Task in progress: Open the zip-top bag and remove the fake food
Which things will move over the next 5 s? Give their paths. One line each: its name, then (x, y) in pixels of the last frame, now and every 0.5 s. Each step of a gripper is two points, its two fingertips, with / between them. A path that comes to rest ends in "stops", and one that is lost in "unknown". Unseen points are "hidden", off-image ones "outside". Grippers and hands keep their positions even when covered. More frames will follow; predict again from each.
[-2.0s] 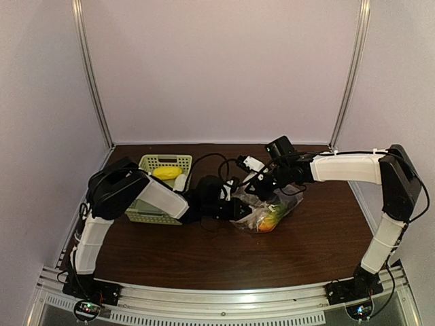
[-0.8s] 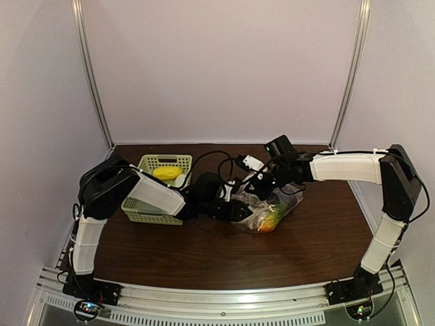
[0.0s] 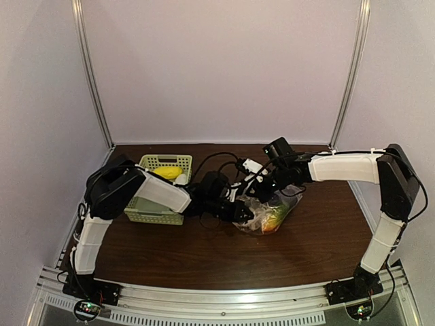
clear zip-top bag: (268, 207) (259, 204) (252, 201) (254, 205) (255, 206) (258, 208) (262, 211) stops
white garlic bulb: (256, 219) (246, 210) (238, 204) (240, 218) (240, 218) (242, 219) (245, 221) (246, 224) (247, 224) (247, 221) (245, 217)
orange-green mango: (274, 219) (264, 216) (256, 214) (261, 220) (261, 220) (263, 222) (265, 223) (266, 226) (266, 227) (266, 225) (262, 224)
dark purple eggplant: (285, 198) (278, 200) (272, 202) (275, 200) (276, 201) (279, 203) stops
left gripper: (255, 215)/(252, 219) (243, 207)/(241, 212) (232, 201)/(231, 206) (232, 203)/(230, 208) (238, 200)/(236, 205) (242, 204)/(240, 210) (247, 208)/(245, 215) (248, 213)/(244, 220) (248, 218)/(243, 223) (245, 215)/(243, 220) (241, 209)/(239, 213)
right gripper: (246, 192)/(248, 195) (247, 188)/(249, 191) (247, 185)/(249, 188) (240, 187)/(242, 190) (239, 190)/(241, 192) (239, 192)/(241, 195) (239, 194)/(241, 197) stops

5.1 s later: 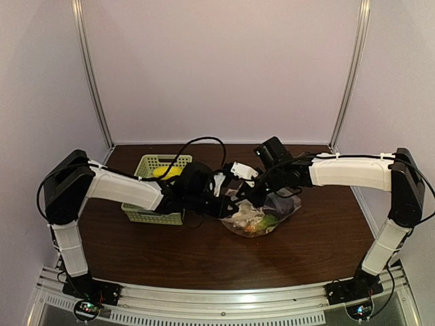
clear zip-top bag: (260, 211) (257, 212) (255, 212) (255, 212) (256, 212) (256, 212) (256, 212) (256, 211) (257, 195) (254, 175) (243, 182)
white garlic bulb: (244, 215) (227, 217) (226, 199) (212, 187) (178, 182) (161, 193) (161, 195) (161, 199) stops
orange-green mango: (260, 223) (259, 224) (259, 225) (259, 225) (259, 225) (259, 225) (259, 225) (259, 224) (260, 213) (253, 197) (244, 206)
dark purple eggplant: (280, 204) (279, 206) (279, 207) (279, 207) (279, 207) (279, 207) (279, 207) (279, 207) (281, 203) (270, 196) (259, 201)
pale green cabbage: hidden hidden hidden hidden hidden hidden hidden hidden (257, 194) (246, 188) (231, 198)
left gripper: (239, 207)/(237, 211) (221, 214)/(220, 218) (222, 194)/(220, 198) (208, 180)/(207, 184) (174, 177)/(172, 182) (159, 187)/(157, 192) (162, 187)/(156, 193) (164, 172)/(155, 177) (148, 136)/(140, 140) (176, 127)/(171, 131) (206, 133)/(205, 137)
right gripper: (237, 195)/(239, 198) (238, 198)/(240, 200) (238, 198)/(240, 201) (237, 198)/(239, 201) (237, 198)/(239, 200) (237, 197)/(239, 200) (237, 197)/(239, 200) (238, 195)/(240, 198) (247, 169)/(249, 172) (250, 137)/(252, 140) (239, 140)/(241, 143)

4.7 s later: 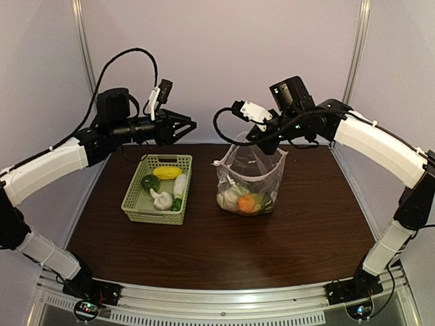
clear zip-top bag: (249, 177) (238, 186) (228, 195) (231, 199) (233, 203) (236, 205) (240, 208) (242, 211) (244, 214) (248, 217) (254, 218)
orange-green mango: (251, 202) (238, 209) (226, 215) (223, 217) (220, 219) (220, 219) (225, 219) (228, 222) (232, 228) (237, 232) (248, 231)
dark purple eggplant: (262, 197) (257, 205) (253, 211) (253, 214) (252, 216) (253, 217) (254, 218) (256, 217) (260, 217) (264, 219) (270, 217)
pale green cabbage: (232, 198) (229, 198) (226, 199) (229, 201) (233, 202) (237, 203) (244, 202) (250, 201) (252, 203) (255, 205) (261, 203)
green cucumber: hidden hidden hidden hidden hidden (252, 203) (255, 202) (257, 202) (260, 204) (264, 206) (269, 205)
left gripper: (196, 123)/(196, 127) (214, 142)/(213, 146) (229, 160)/(228, 164) (228, 172)/(226, 176) (227, 184)/(225, 188) (226, 194)/(224, 198) (226, 198)/(223, 203) (227, 202)/(223, 209) (227, 210)/(223, 218) (229, 217)/(223, 226) (236, 224)/(231, 232)
right gripper: (247, 137)/(249, 139) (233, 143)/(235, 146) (221, 150)/(223, 153) (225, 160)/(226, 163) (228, 169)/(230, 172) (227, 174)/(228, 178) (220, 179)/(221, 182) (215, 185)/(216, 188) (214, 190)/(215, 193) (214, 194)/(216, 197) (216, 197)/(217, 200)

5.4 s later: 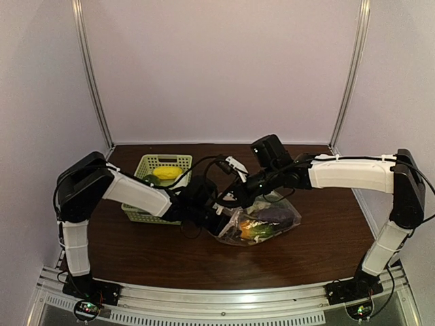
clear zip-top bag: (258, 218) (262, 216) (265, 213) (268, 212) (271, 212) (273, 211) (271, 211) (268, 210) (267, 209) (267, 206) (265, 204)
orange-green mango: (256, 230) (259, 225) (261, 221) (264, 221) (268, 222) (272, 221) (269, 221) (261, 220) (250, 215) (238, 207) (209, 189)
dark purple eggplant: (275, 216) (278, 215) (282, 214) (284, 213) (287, 212) (289, 211) (289, 212) (286, 215) stops
pale green cabbage: (265, 202) (269, 199) (273, 197) (276, 195) (278, 193) (280, 192) (279, 192) (276, 193) stops
green cucumber: (272, 204) (274, 203) (277, 202) (279, 202) (282, 200) (285, 199) (285, 199) (282, 201) stops
left gripper: (242, 229)/(237, 237) (246, 224)/(241, 233) (251, 220)/(245, 230) (254, 218)/(248, 229) (258, 218)/(253, 229) (263, 216)/(257, 226) (260, 215)/(255, 225) (251, 213)/(248, 223) (241, 208)/(239, 216) (230, 200)/(228, 206) (202, 183)/(200, 189)
right gripper: (217, 199)/(219, 202) (220, 198)/(222, 202) (223, 197)/(225, 201) (224, 197)/(226, 201) (226, 197)/(227, 200) (227, 196)/(228, 200) (225, 195)/(227, 199) (223, 193)/(224, 196) (225, 188)/(226, 191) (232, 179)/(234, 183) (236, 175)/(237, 178)

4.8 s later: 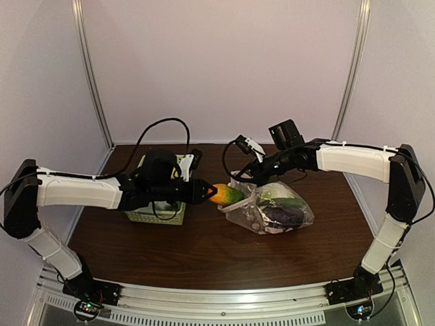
clear zip-top bag: (266, 205) (265, 203) (264, 202) (264, 202) (264, 202) (264, 202) (264, 202) (274, 175) (287, 152) (275, 191) (274, 193)
orange-green mango: (226, 195) (184, 180) (160, 183) (149, 188) (143, 192) (142, 194) (142, 199) stops
dark purple eggplant: (283, 216) (282, 216) (282, 216) (282, 216) (282, 216) (282, 216) (282, 216) (280, 201) (300, 170) (299, 191) (296, 194)
pale green cabbage: (276, 195) (276, 195) (276, 195) (276, 195) (276, 195) (276, 195) (276, 195) (276, 186) (278, 166) (285, 184) (282, 189)
green cucumber: (283, 202) (282, 202) (282, 202) (282, 202) (282, 202) (282, 202) (282, 202) (287, 190) hidden (289, 185) hidden
left gripper: (217, 189)/(216, 194) (179, 174)/(176, 181) (158, 178)/(155, 185) (150, 184)/(143, 192) (147, 187)/(139, 196) (147, 190)/(139, 197) (149, 193)/(138, 198) (141, 161)/(132, 166) (141, 152)/(134, 157) (152, 151)/(146, 157) (173, 163)/(169, 168)
right gripper: (235, 176)/(236, 179) (238, 173)/(239, 177) (239, 173)/(240, 176) (239, 173)/(240, 176) (239, 173)/(240, 176) (239, 173)/(240, 176) (239, 173)/(240, 176) (270, 133)/(271, 136) (286, 119)/(288, 122) (257, 180)/(260, 182) (263, 188)/(266, 190)

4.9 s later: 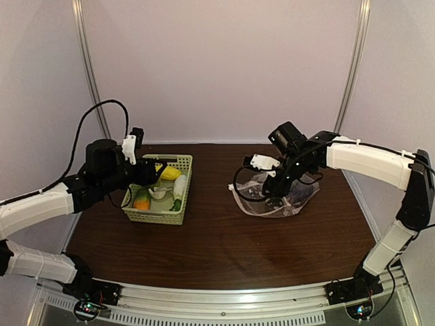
clear zip-top bag: (275, 195) (268, 180) (262, 174) (256, 175) (249, 175) (246, 184) (243, 193) (241, 202) (242, 209) (246, 214) (251, 217)
dark purple eggplant: (298, 194) (286, 200) (277, 204) (270, 205) (263, 206) (259, 214) (254, 223) (252, 227) (253, 229) (258, 229) (263, 227)
pale green cabbage: (283, 190) (271, 187) (260, 189) (250, 193) (240, 197) (238, 204) (235, 211) (231, 217) (229, 222) (233, 228) (237, 231)
green cucumber: hidden (272, 188) (266, 188) (255, 188) (245, 188) (244, 196) (243, 203) (242, 209) (242, 213) (247, 216) (254, 216)
left gripper: (167, 162)/(162, 168) (215, 169)/(213, 173) (235, 168)/(235, 172) (236, 163)/(235, 167) (237, 158)/(235, 162) (238, 169)/(236, 173) (240, 180)/(237, 185) (234, 192)/(231, 196) (230, 201)/(226, 205) (232, 211)/(227, 215) (237, 217)/(232, 222)
right gripper: (263, 192)/(266, 194) (263, 161)/(266, 163) (259, 148)/(262, 151) (253, 147)/(256, 150) (247, 147)/(249, 150) (246, 151)/(248, 155) (245, 156)/(247, 160) (242, 169)/(244, 172) (240, 176)/(242, 180) stops

